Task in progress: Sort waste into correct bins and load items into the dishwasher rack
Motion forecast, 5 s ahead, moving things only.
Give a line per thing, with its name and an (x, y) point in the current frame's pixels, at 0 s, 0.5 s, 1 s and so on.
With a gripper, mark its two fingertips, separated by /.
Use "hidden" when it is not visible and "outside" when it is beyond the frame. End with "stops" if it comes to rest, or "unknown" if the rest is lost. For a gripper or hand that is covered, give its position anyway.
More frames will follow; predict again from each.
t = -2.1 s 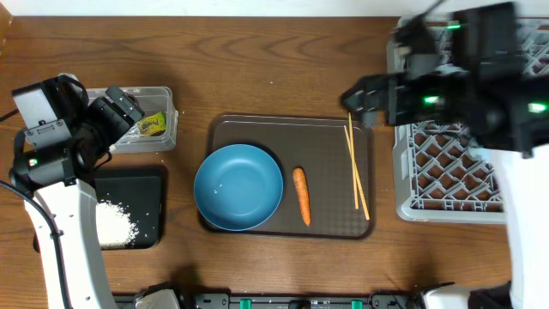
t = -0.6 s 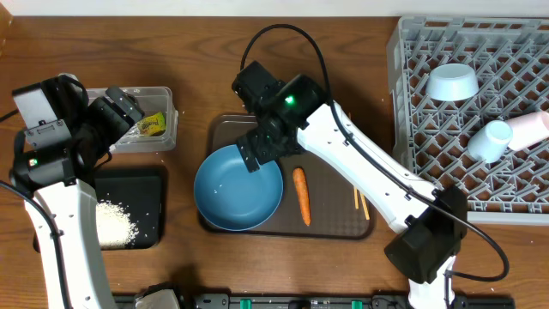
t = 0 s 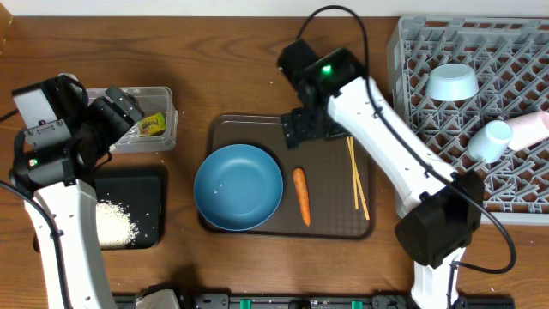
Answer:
wooden chopstick: (353, 160) (353, 160) (353, 160) (353, 160) (353, 160) (353, 160) (351, 161) (349, 161) (351, 160) (401, 93) (437, 79)
robot's right gripper: (297, 143)/(341, 135) (306, 137)/(350, 128) (317, 129)/(361, 120) (327, 136)/(368, 130) (323, 145)/(362, 139) (331, 152)/(359, 149) (340, 151)/(357, 151) (346, 152)/(349, 152) (349, 150)/(349, 150) (402, 82)/(402, 82) (435, 68)/(436, 68)

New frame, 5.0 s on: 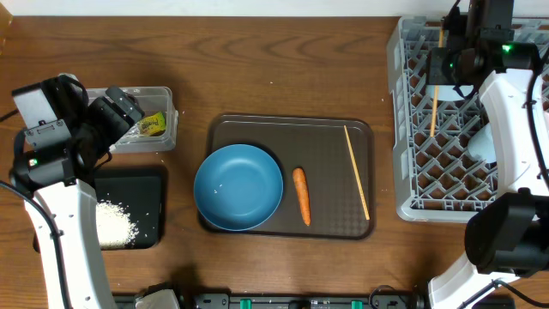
wooden chopstick: (437, 79) (427, 84) (417, 94) hidden hidden hidden hidden hidden hidden hidden hidden
wooden chopstick: (356, 173) (356, 173) (356, 173) (356, 173) (356, 173) (354, 173) (351, 174) (348, 174) (354, 149) (362, 111) (414, 98)
robot's right gripper: (435, 68)/(436, 68) (428, 67)/(439, 67) (407, 72)/(442, 73) (336, 111)/(367, 107) (333, 141)/(359, 138) (335, 157)/(358, 156) (339, 162)/(356, 161) (346, 162)/(346, 162) (342, 143)/(342, 143) (366, 96)/(366, 96) (434, 82)/(434, 82)

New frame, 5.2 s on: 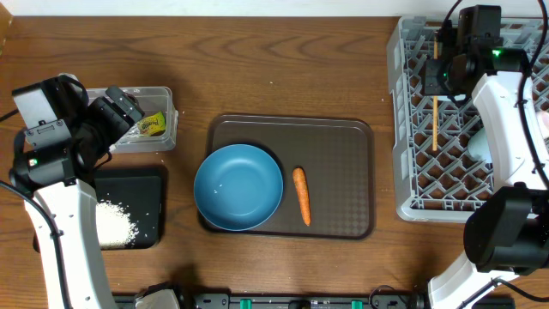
wooden chopstick: (435, 93) (424, 101) (413, 114) stops
robot's left gripper: (102, 129)/(134, 99) (102, 129)/(134, 99) (102, 129)/(134, 99) (102, 129)/(134, 99) (102, 129)/(134, 99) (102, 129)/(134, 99) (129, 157)/(156, 124) (176, 172)/(206, 144) (210, 168)/(247, 153) (263, 176)/(302, 173) (294, 192)/(335, 193)
robot's right gripper: (435, 81)/(435, 81) (408, 83)/(441, 84) (403, 70)/(444, 80) (438, 56)/(484, 72) (439, 62)/(485, 78) stops

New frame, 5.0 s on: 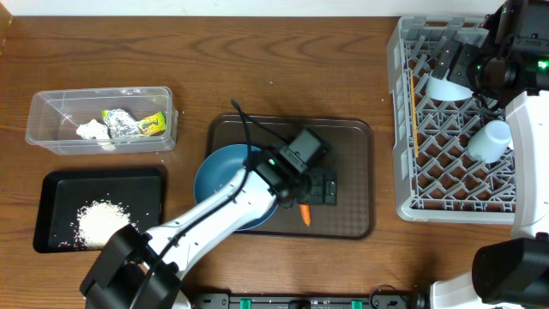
orange carrot: (302, 196) (302, 196) (302, 196) (303, 196) (304, 196) (305, 195) (307, 195) (312, 194) (295, 189) (211, 172) (133, 165)
robot's left gripper: (294, 192)/(335, 193) (294, 194)/(334, 195) (296, 193)/(335, 194) (302, 199)/(337, 202) (297, 196)/(321, 198) (303, 200)/(324, 204) (306, 198)/(323, 200) (307, 198)/(316, 200) (310, 189)/(318, 190) (221, 133)/(230, 130) (120, 164)/(125, 156)

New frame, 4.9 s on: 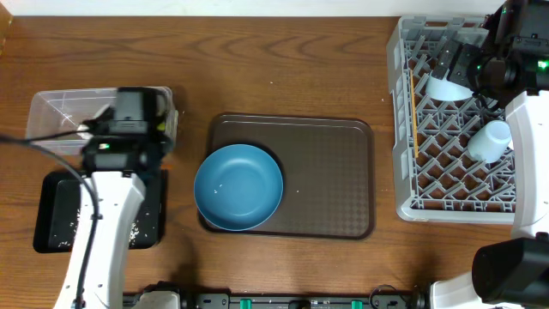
orange carrot: (144, 158) (91, 194) (95, 199) (100, 203) (103, 207) stops
robot's left gripper: (136, 156)/(141, 149) (86, 200)/(88, 191) (88, 206)/(91, 196) (89, 212)/(95, 195) (83, 208)/(94, 168) (80, 205)/(91, 161) stops
robot's right gripper: (439, 62)/(485, 78) (439, 62)/(485, 78) (439, 62)/(485, 78) (439, 62)/(485, 78) (439, 62)/(485, 78) (439, 62)/(485, 78) (439, 62)/(485, 78) (426, 60)/(469, 77) (318, 90)/(355, 88) (272, 139)/(313, 127) (262, 160)/(301, 146)

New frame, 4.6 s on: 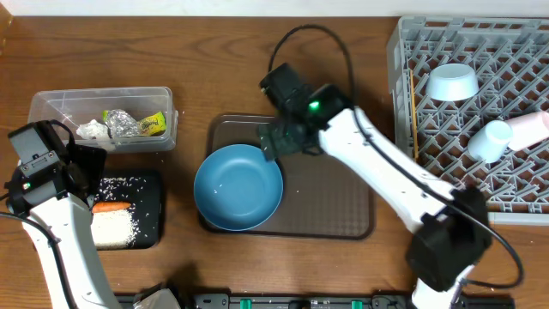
large blue bowl: (238, 187) (238, 187) (238, 187) (238, 187) (238, 187) (249, 179) (262, 169) (274, 162) (285, 157) (297, 153) (296, 153)
robot's right gripper: (268, 147)/(309, 135) (262, 162)/(301, 147) (244, 173)/(281, 155) (247, 169)/(282, 154) (259, 177)/(285, 167) (272, 171)/(285, 166) (293, 162)/(294, 162) (328, 144)/(351, 142) (294, 131)/(326, 124) (250, 172)/(275, 158) (243, 178)/(258, 168)

